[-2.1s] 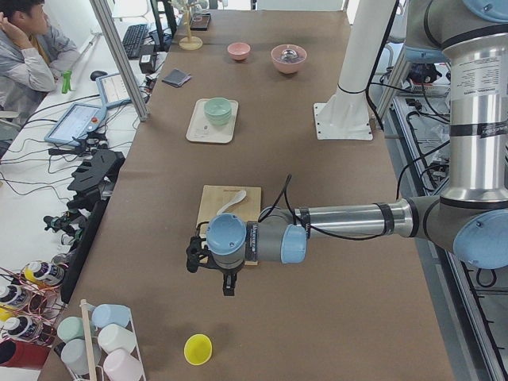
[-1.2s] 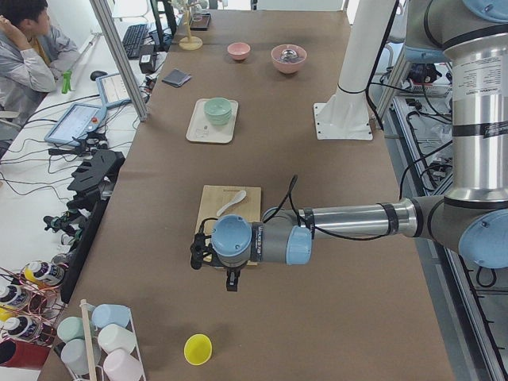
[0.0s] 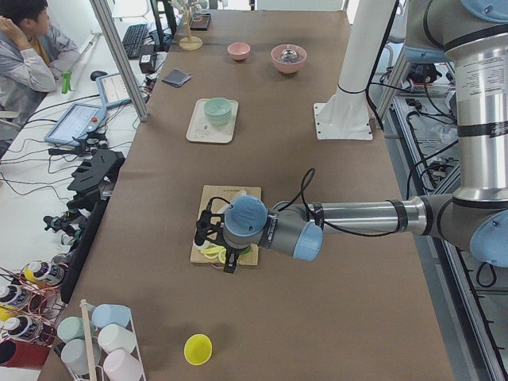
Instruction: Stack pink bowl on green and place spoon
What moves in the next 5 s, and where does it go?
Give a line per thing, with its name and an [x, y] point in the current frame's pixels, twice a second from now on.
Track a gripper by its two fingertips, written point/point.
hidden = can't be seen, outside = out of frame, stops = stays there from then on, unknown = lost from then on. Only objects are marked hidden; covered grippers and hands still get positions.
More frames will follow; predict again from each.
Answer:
small pink bowl: [239, 51] [239, 51] [239, 51] [239, 51] [239, 51] [231, 52] [221, 52] [220, 64] [218, 76] [217, 87] [216, 92]
left gripper: [229, 273]/[229, 270] [226, 251]/[227, 248] [224, 230]/[224, 227] [222, 213]/[222, 210] [223, 213]/[223, 210] [226, 211]/[224, 206] [229, 210]/[226, 203] [230, 208]/[226, 201] stops
right gripper: outside outside outside [233, 46]/[234, 43] [233, 48]/[235, 46] [229, 48]/[230, 46] [223, 48]/[225, 45] [223, 59]/[225, 57] [223, 71]/[225, 69] [223, 82]/[225, 80] [222, 87]/[225, 86]

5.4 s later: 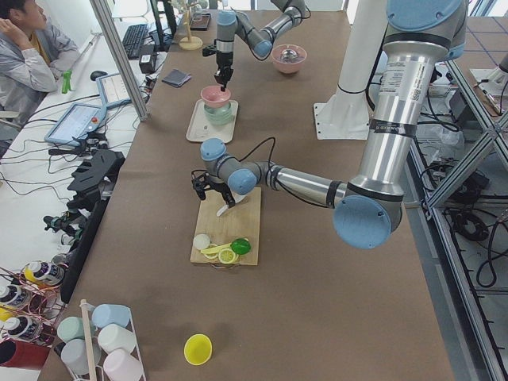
white spoon: [233, 201] [231, 199] [230, 196] [228, 183] [220, 138] [216, 114] hidden hidden hidden hidden hidden
left gripper: [232, 206]/[228, 201] [231, 204]/[228, 199] [230, 201]/[227, 198] [228, 188]/[225, 185] [221, 141]/[219, 139] [216, 114]/[214, 112] [211, 107]/[209, 104] [210, 118]/[209, 115] [212, 138]/[211, 134] [213, 162]/[214, 158] [217, 201]/[217, 197]
right gripper: [221, 90]/[225, 90] [218, 86]/[224, 85] [214, 82]/[223, 80] [212, 73]/[223, 70] [218, 47]/[225, 44] [224, 34]/[229, 31] [230, 32]/[232, 29] [232, 30]/[233, 28] [232, 29]/[233, 26] [232, 27]/[234, 25] [234, 23]/[236, 21]

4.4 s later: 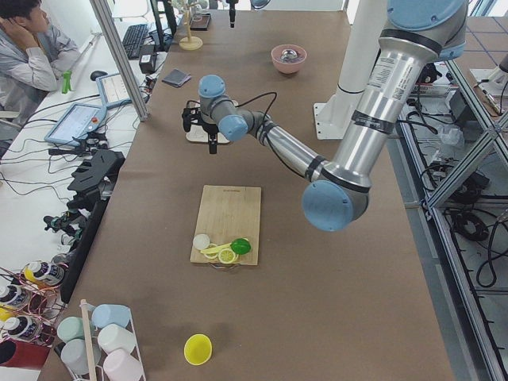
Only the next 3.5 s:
left gripper: [213, 154]/[213, 150] [216, 194]/[217, 190] [220, 233]/[221, 229] [224, 273]/[225, 269] [225, 277]/[226, 273] [226, 281]/[227, 277] [227, 284]/[228, 280] [225, 280]/[226, 276]
right gripper: [232, 28]/[233, 25] [234, 24]/[235, 21] [236, 19]/[238, 18] [238, 15]/[240, 14] [241, 15]/[242, 13] [243, 15]/[245, 13] stops

